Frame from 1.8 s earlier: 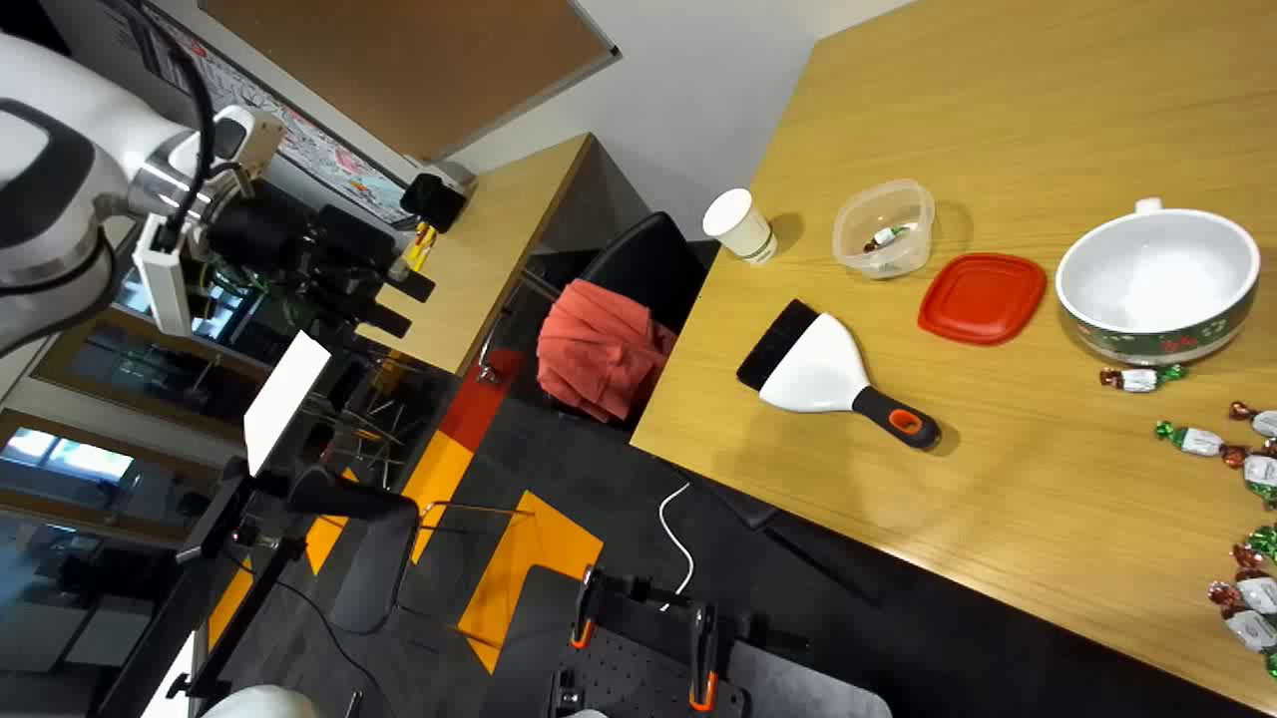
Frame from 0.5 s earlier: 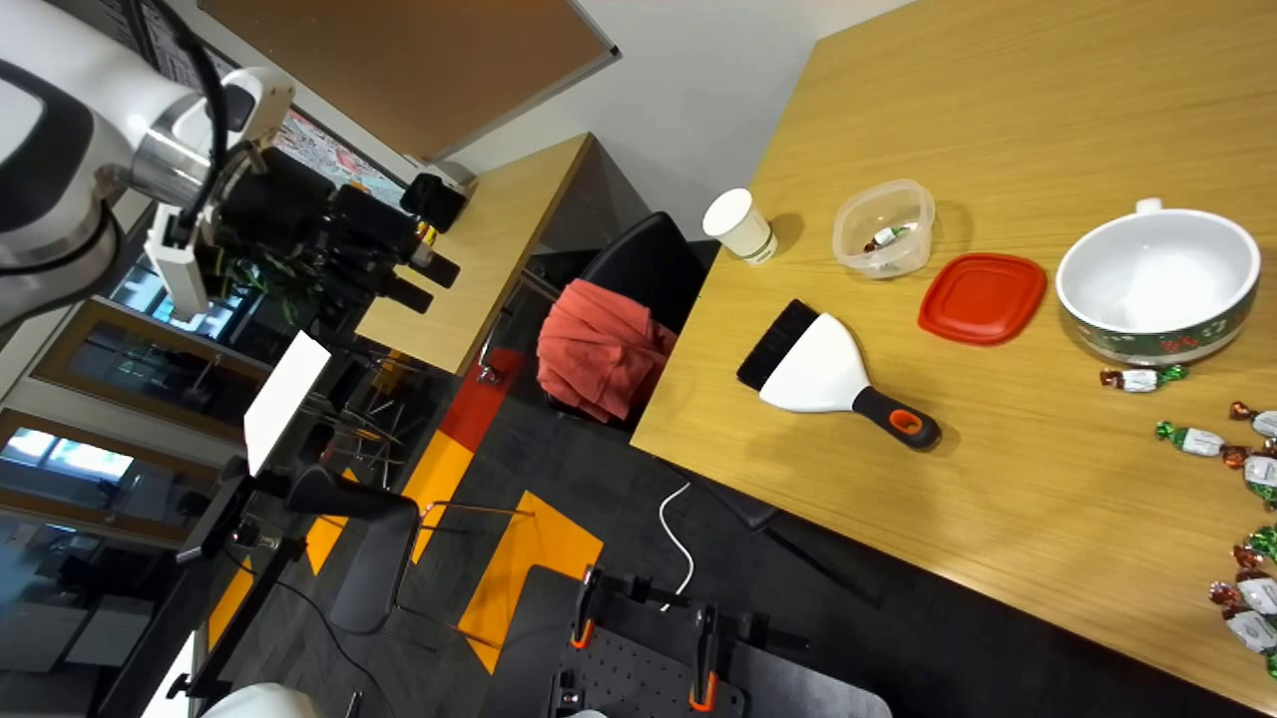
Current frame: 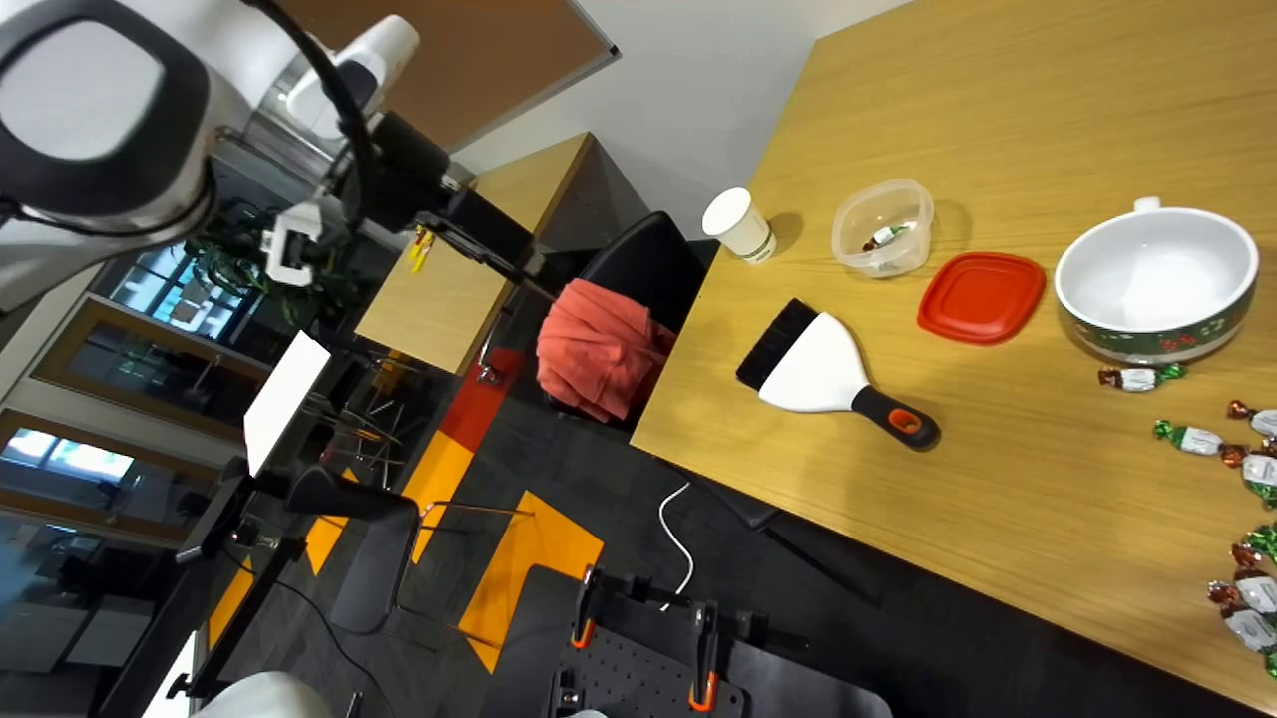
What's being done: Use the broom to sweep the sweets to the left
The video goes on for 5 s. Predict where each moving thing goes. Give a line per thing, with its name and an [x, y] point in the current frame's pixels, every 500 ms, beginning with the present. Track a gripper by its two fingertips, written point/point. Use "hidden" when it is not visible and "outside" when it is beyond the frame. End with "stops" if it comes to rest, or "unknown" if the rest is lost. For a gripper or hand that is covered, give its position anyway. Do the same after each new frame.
gripper: [562, 282]/[526, 276] [678, 340]/[640, 294] [696, 354]/[660, 298] [739, 372]/[712, 297] [814, 403]/[814, 318] [856, 427]/[870, 348] [856, 426]/[870, 347] [851, 436]/[882, 364] [850, 455]/[887, 388] stops

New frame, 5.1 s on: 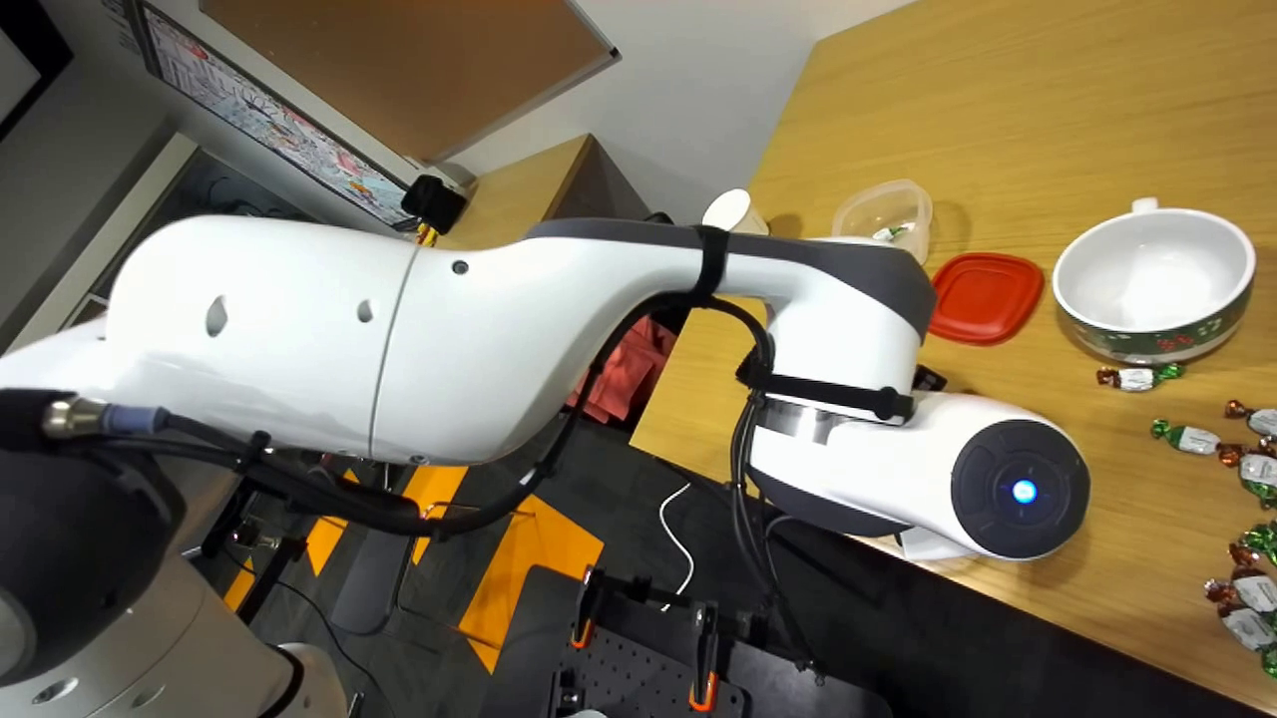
white hand broom with black handle: [830, 375] [830, 375] [830, 375] [830, 375] [828, 376] [819, 355] [827, 318] [874, 277] [960, 217] [1046, 156] [1122, 121]
gripper: [848, 460]/[890, 397] [855, 461]/[898, 400] [864, 458]/[908, 398] [869, 437]/[892, 406] [872, 432]/[889, 406] [862, 408]/[878, 379] [870, 369]/[891, 338] [878, 373]/[901, 342] [886, 335]/[916, 307] [970, 273]/[1018, 249] [1037, 242]/[1098, 221]

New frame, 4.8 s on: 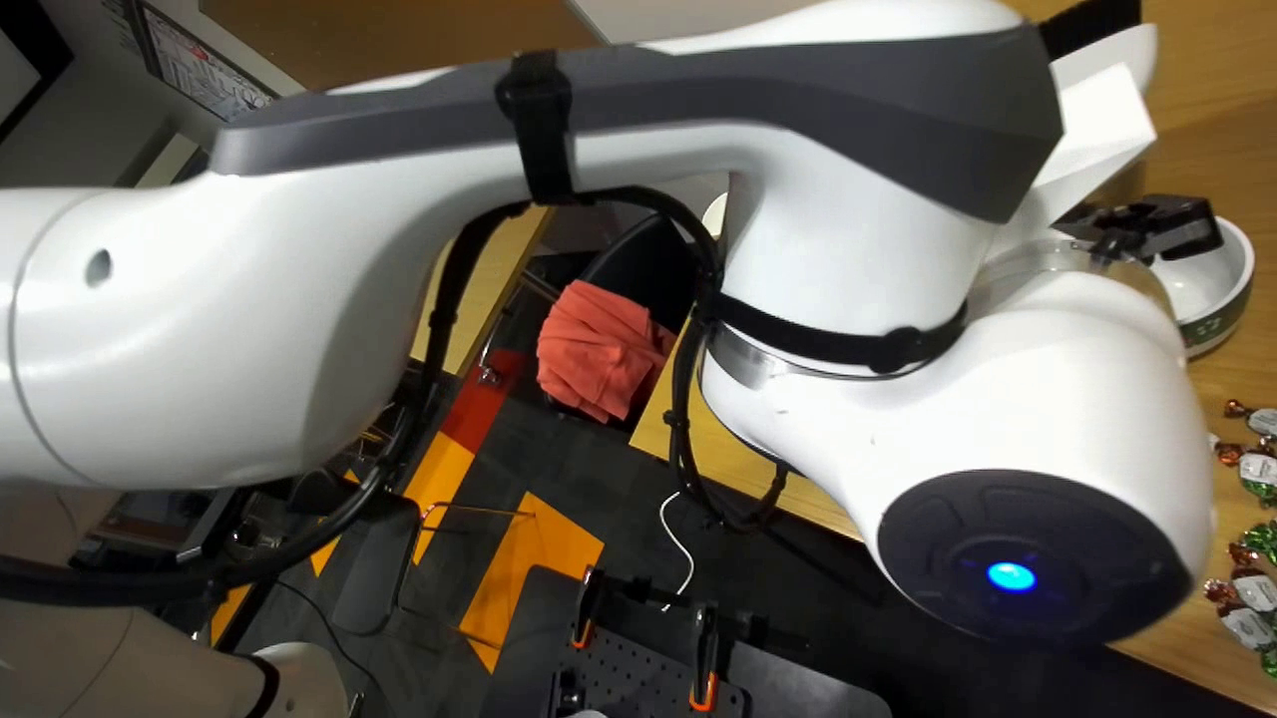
white hand broom with black handle: [1097, 120] [1159, 123] [1220, 127] [1269, 143] [1269, 210] [1269, 263] hidden hidden hidden [1181, 419] [1160, 435]
gripper: [1036, 244]/[1097, 223] [1037, 248]/[1098, 229] [1087, 243]/[1157, 242] [1204, 261]/outside [1211, 287]/outside [1150, 394]/[1208, 434] [1214, 456]/[1267, 512] [1149, 473]/[1192, 525] [1133, 472]/[1175, 523] [1054, 471]/[1088, 516] [968, 490]/[1000, 532]

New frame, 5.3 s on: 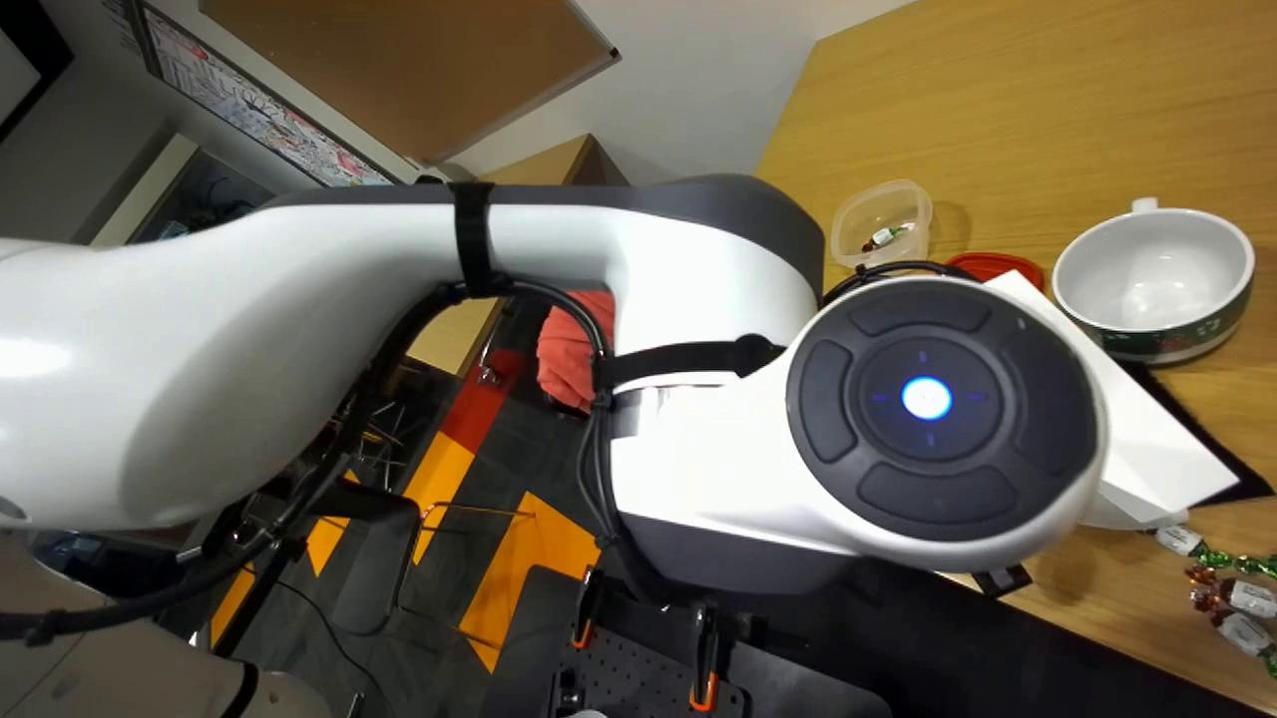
white hand broom with black handle: [1133, 455] [1136, 456] [1203, 451] [1239, 554] [1227, 550] [1197, 571] [1185, 590] [1161, 573] [1097, 509] [1010, 466] [925, 444]
foil-wrapped sweet: hidden hidden hidden [1137, 409] [1137, 409] [1137, 409] [1137, 409] [1137, 409] [1138, 409] [1126, 405] [1111, 401]
foil-wrapped sweet: [1179, 538] [1179, 538] [1179, 538] [1125, 486] [1121, 483] [1121, 483] [1121, 483] [1121, 483] hidden hidden hidden
gripper: [927, 482]/[958, 522] [955, 459]/[991, 502] [1006, 457]/[1040, 510] [1054, 538]/[1083, 601] [1034, 538]/[1060, 599] [1005, 544]/[1023, 601] [1002, 557]/[1015, 612] [973, 544]/[984, 593] [904, 499]/[917, 541] [844, 473]/[858, 510] [786, 459]/[800, 492]

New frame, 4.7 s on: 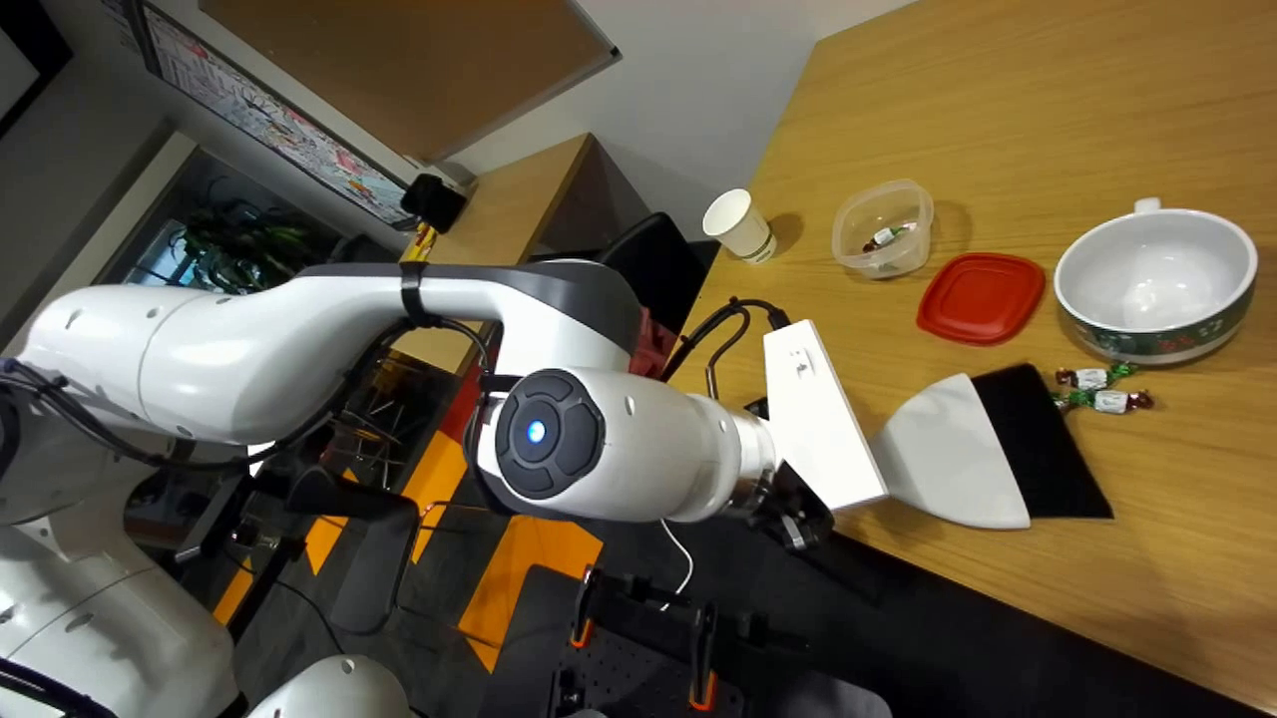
white hand broom with black handle: [966, 451] [889, 438] [920, 441] [973, 451] [1032, 463] [1058, 454] [1045, 427] [1002, 410] [902, 389] [842, 368] [902, 354]
foil-wrapped sweet: [1111, 401] [1111, 401] [1111, 401] hidden hidden hidden [1113, 389] [1079, 366] [971, 349] [878, 344] [877, 347]
foil-wrapped sweet: hidden [954, 395] hidden hidden hidden hidden hidden hidden hidden [897, 405] [896, 405]
gripper: [817, 466]/[832, 501] [765, 455]/[780, 485] [779, 451]/[795, 484] [822, 474]/[837, 516] [884, 476]/[901, 522] [895, 447]/[913, 490] [896, 420]/[915, 460] [882, 411]/[902, 447] [777, 392]/[796, 416] [724, 368]/[742, 386] [716, 339]/[734, 358]

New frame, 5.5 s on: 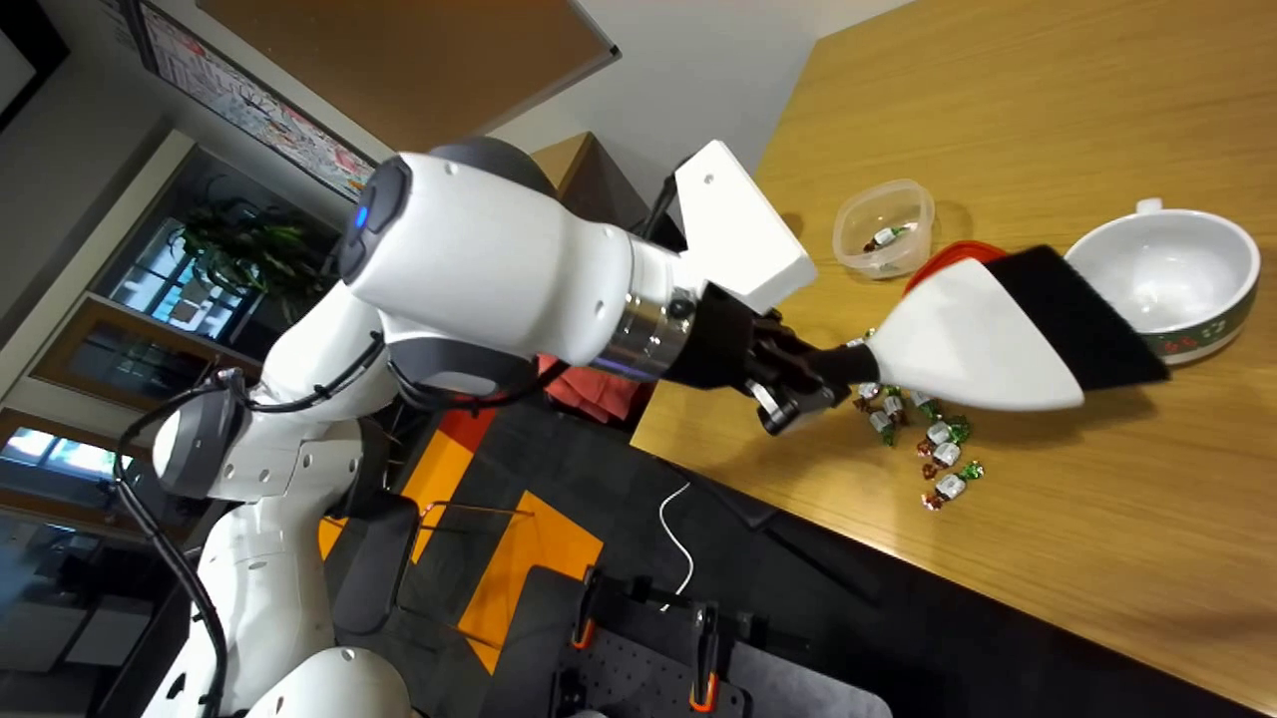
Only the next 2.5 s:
white hand broom with black handle: [966, 339] [1101, 420] [1203, 474] [1208, 460] [1200, 465] [1193, 469]
gripper: [819, 361]/[839, 393] [955, 460]/[977, 509] [1044, 465]/[1065, 515] [1066, 450]/[1084, 494] [1052, 424]/[1082, 494] [969, 387]/[1031, 484]

